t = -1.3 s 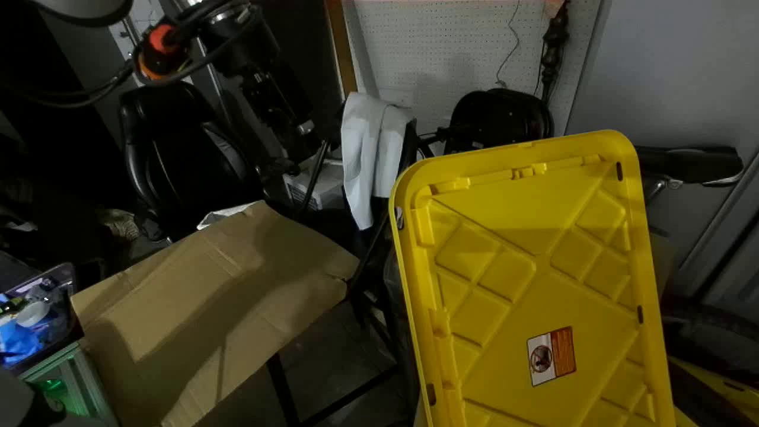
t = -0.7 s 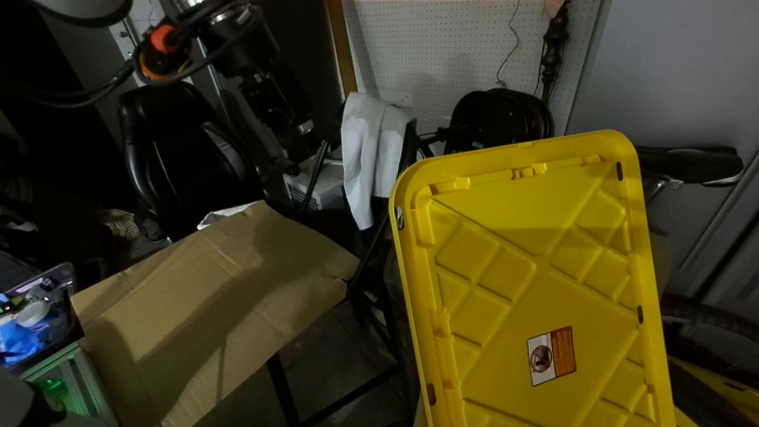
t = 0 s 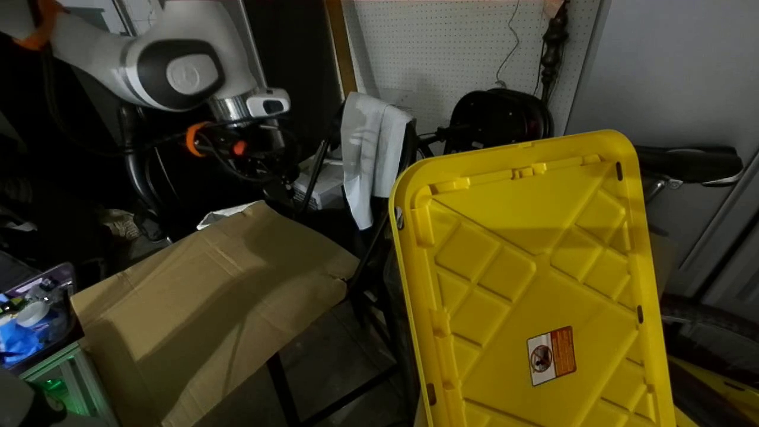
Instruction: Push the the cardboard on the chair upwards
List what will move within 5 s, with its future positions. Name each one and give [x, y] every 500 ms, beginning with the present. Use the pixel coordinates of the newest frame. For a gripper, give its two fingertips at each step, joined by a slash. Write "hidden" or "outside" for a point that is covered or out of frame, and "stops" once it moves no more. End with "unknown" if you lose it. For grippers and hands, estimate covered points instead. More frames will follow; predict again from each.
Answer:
gripper: [292, 196]/[263, 189] [290, 254]/[265, 239] [291, 248]/[266, 234] [283, 257]/[261, 240] [290, 268]/[276, 250] [297, 270]/[284, 253] [309, 261]/[295, 249] [323, 257]/[310, 246] [327, 261]/[316, 249] [327, 256]/[323, 241] [329, 254]/[330, 238]

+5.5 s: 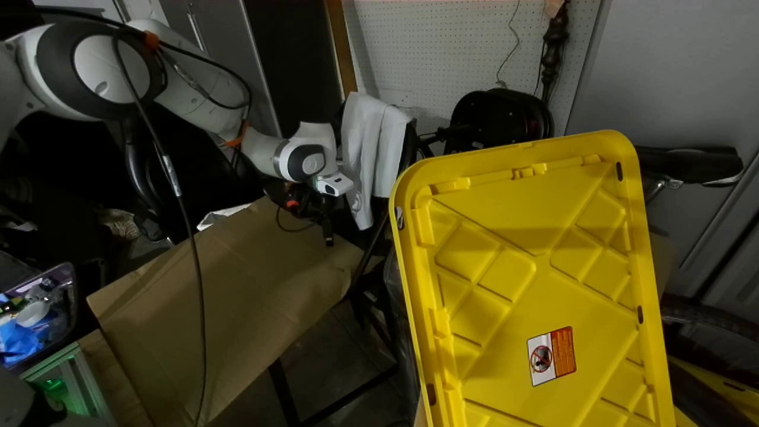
brown cardboard sheet: [217, 310] [217, 310] [217, 310] [217, 310] [217, 310] [217, 310] [218, 308] [224, 303] [231, 297] [238, 291] [241, 289]
gripper: [330, 245]/[330, 230] [317, 229]/[312, 214] [300, 234]/[288, 221] [279, 244]/[258, 236] [283, 251]/[260, 244] [279, 253]/[257, 246] [283, 259]/[263, 252] [288, 255]/[268, 248] [296, 250]/[276, 245] [301, 247]/[283, 241] [302, 248]/[286, 241]

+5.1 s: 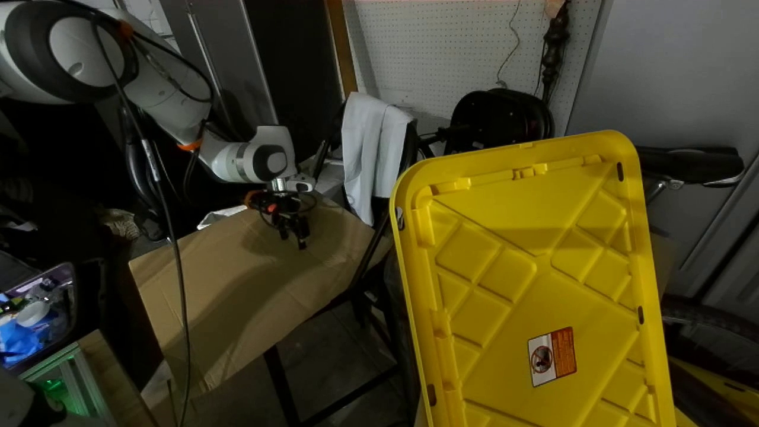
brown cardboard sheet: [242, 288] [244, 286] [244, 286] [241, 289] [237, 293] [233, 297] [227, 301] [223, 303] stops
gripper: [303, 248]/[287, 241] [306, 251]/[291, 242] [305, 251]/[290, 242] [302, 247]/[287, 238] [300, 248]/[284, 240] [301, 250]/[286, 241] [302, 259]/[286, 250] [300, 264]/[283, 255] [303, 262]/[285, 254] [303, 255]/[285, 248] [299, 242]/[280, 237]

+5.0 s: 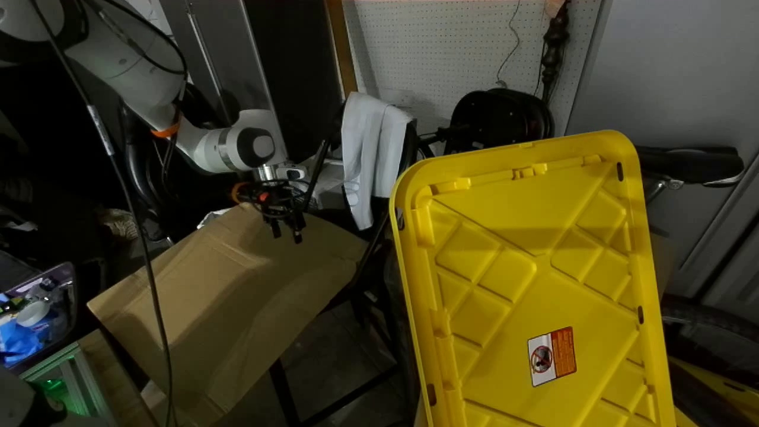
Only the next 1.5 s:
gripper: [299, 242]/[280, 237] [294, 235]/[274, 232] [279, 224]/[258, 223] [252, 191]/[230, 191]

